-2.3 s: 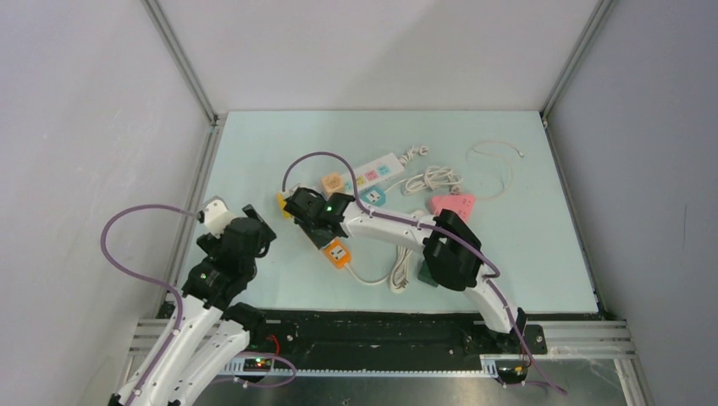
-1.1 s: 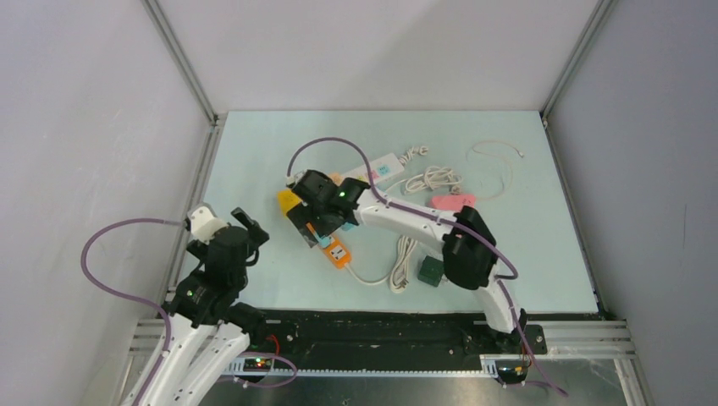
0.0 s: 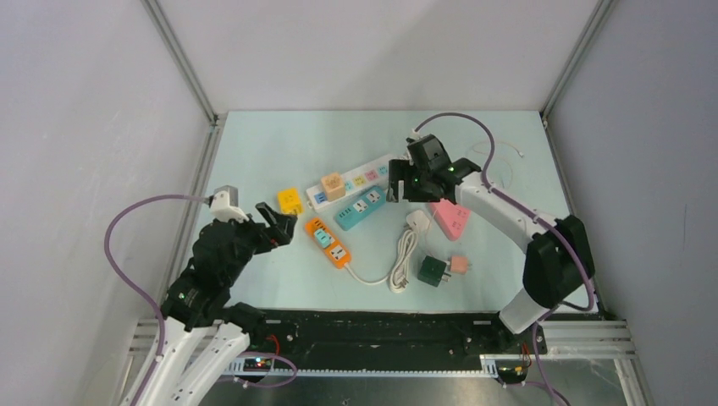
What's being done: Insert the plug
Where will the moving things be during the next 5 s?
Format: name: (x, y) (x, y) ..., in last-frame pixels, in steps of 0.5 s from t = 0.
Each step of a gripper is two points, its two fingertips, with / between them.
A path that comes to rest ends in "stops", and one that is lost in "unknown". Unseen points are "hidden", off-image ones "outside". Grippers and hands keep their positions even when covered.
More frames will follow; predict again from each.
pink charger plug: (459, 265) (459, 264) (459, 263) (459, 262) (459, 262) (459, 261) (455, 259) (449, 243) (406, 205) (382, 197) (376, 195)
thin pale charging cable: (491, 173) (491, 173) (491, 173) (491, 173) (491, 173) (491, 173) (491, 173) (487, 172) (456, 166) (433, 168) (421, 175)
robot's left gripper: (265, 223)/(294, 216) (267, 222)/(295, 216) (267, 222)/(295, 216) (268, 223)/(296, 217) (270, 223)/(298, 217) (275, 225)/(303, 220) (284, 228)/(312, 224) (302, 225)/(328, 225) (332, 196)/(357, 203) (358, 190)/(385, 202) (366, 193)/(383, 199)
robot's right gripper: (389, 198)/(416, 199) (401, 204)/(430, 205) (404, 213)/(432, 214) (419, 198)/(448, 203) (449, 250)/(477, 263) (447, 249)/(472, 264) (447, 257)/(464, 265) (443, 234)/(458, 246) (399, 192)/(405, 208) (380, 185)/(381, 203) (375, 187)/(376, 205)

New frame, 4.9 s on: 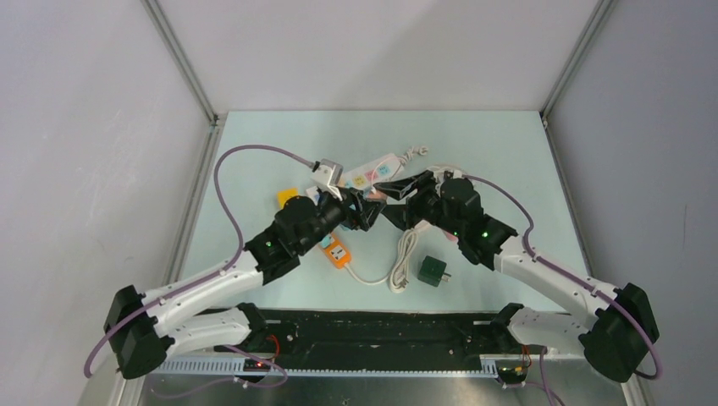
pink charger plug: (377, 195) (375, 194) (361, 203) (360, 223) (360, 244) (363, 261) (362, 266) (360, 266) (358, 267) (357, 268) (357, 256)
thin pale charging cable: (422, 175) (418, 175) (406, 178) (398, 190) (392, 201) (390, 210) stops
robot's left gripper: (363, 192)/(384, 200) (372, 195)/(377, 197) (358, 205)/(364, 209) (353, 228)/(357, 234) (361, 244)/(364, 250) (363, 260)/(364, 268) (363, 265)/(364, 272) (361, 266)/(362, 273) (360, 264)/(362, 271) (358, 267)/(360, 275) (345, 230)/(361, 261)
robot's right gripper: (375, 187)/(376, 205) (373, 180)/(376, 207) (388, 181)/(398, 194) (369, 241)/(375, 221) (363, 243)/(365, 226) (366, 265)/(363, 253) (365, 274)/(361, 259) (364, 278)/(360, 261) (361, 278)/(358, 259) (359, 274)/(357, 263) (357, 265)/(357, 255)

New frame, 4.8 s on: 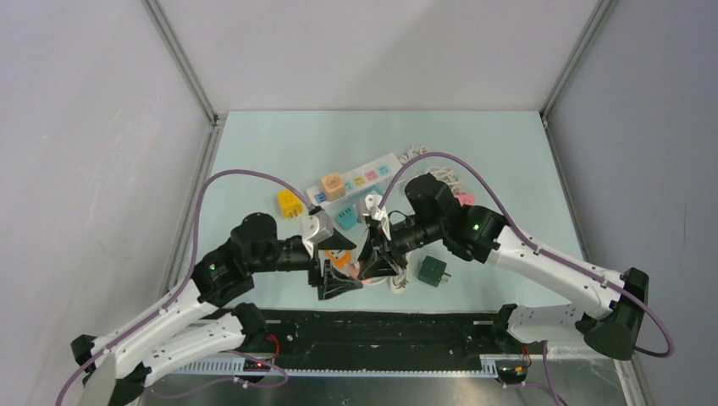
pink charger plug: (358, 269) (357, 234) hidden hidden hidden hidden hidden hidden hidden hidden hidden
robot's left gripper: (356, 247)/(363, 282) (299, 207)/(330, 220) (250, 215)/(285, 211) (248, 217)/(282, 212) (246, 218)/(281, 213) (248, 218)/(282, 213) (247, 218)/(282, 213) stops
robot's right gripper: (358, 275)/(356, 265) (354, 237)/(359, 229) (340, 240)/(348, 236) (336, 246)/(344, 242) (330, 247)/(338, 244) (330, 247)/(338, 243) (330, 249)/(338, 245) (328, 251)/(337, 248) (327, 250)/(335, 247) (325, 249)/(339, 244) (311, 245)/(342, 231)

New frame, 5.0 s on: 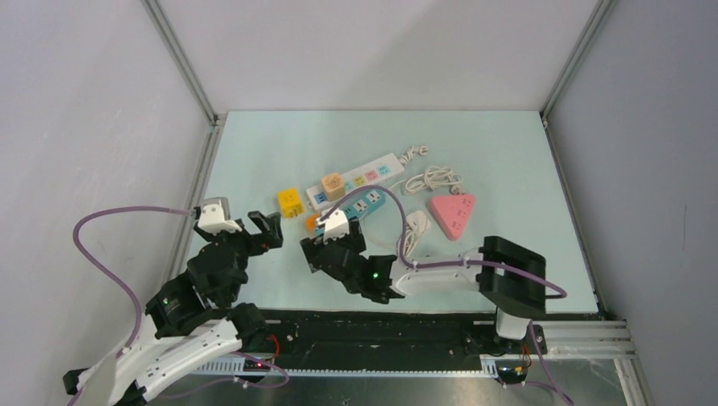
pink charger plug: hidden (331, 248) (332, 248) hidden hidden hidden hidden hidden hidden hidden (284, 251)
orange power strip: (325, 240) (325, 240) (327, 240) (327, 240) (326, 239) (320, 240) (304, 242) (288, 244) (277, 246) stops
small teal plug: (320, 232) (321, 233) (322, 233) hidden hidden hidden hidden hidden hidden (269, 241) hidden
bundled white power cord: (402, 261) (402, 261) (402, 261) (402, 261) (402, 261) (397, 262) (386, 263) (374, 264) (366, 265) stops
thin pale charging cable: (383, 225) (383, 225) (383, 225) (383, 225) (383, 225) (380, 226) (371, 226) (363, 226) stops
robot's left gripper: (242, 218)/(277, 212) (249, 219)/(283, 214) (292, 239)/(324, 236) (311, 259)/(339, 258) (322, 255)/(350, 250) (327, 258)/(348, 252) (312, 263)/(325, 256) (286, 265)/(299, 254) (285, 262)/(311, 245) (276, 246)/(303, 232) (258, 218)/(292, 204)
robot's right gripper: (312, 245)/(342, 231) (325, 241)/(357, 226) (369, 204)/(401, 199) (378, 209)/(409, 207) (378, 211)/(409, 210) (382, 210)/(412, 210) (380, 210)/(409, 210) (378, 213)/(407, 213) (393, 209)/(423, 213) (411, 209)/(436, 216) (413, 218)/(437, 224)

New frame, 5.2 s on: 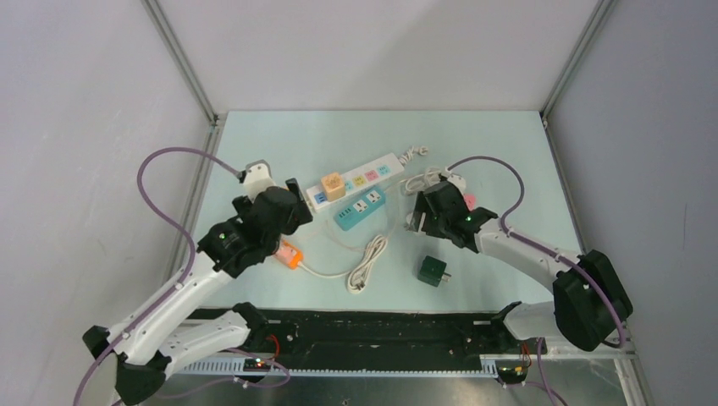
yellow cube adapter: hidden hidden (292, 207) (291, 208) hidden (341, 201) (344, 210) (343, 215) (351, 208) (371, 187) (384, 158)
robot's left gripper: (267, 214)/(301, 203) (264, 207)/(294, 195) (276, 204)/(303, 196) (279, 211)/(298, 206) (307, 192)/(330, 194) (321, 196)/(341, 208) (339, 204)/(355, 224) (340, 205)/(355, 226) (339, 209)/(354, 231) (306, 196)/(339, 214) (269, 215)/(302, 220)
robot's right gripper: (413, 223)/(438, 228) (412, 222)/(437, 228) (410, 215)/(434, 220) (409, 215)/(432, 220) (397, 217)/(422, 221) (392, 207)/(410, 202) (357, 212)/(379, 203) (342, 225)/(363, 216) (340, 229)/(353, 223) (368, 197)/(384, 195) (378, 154)/(396, 149)

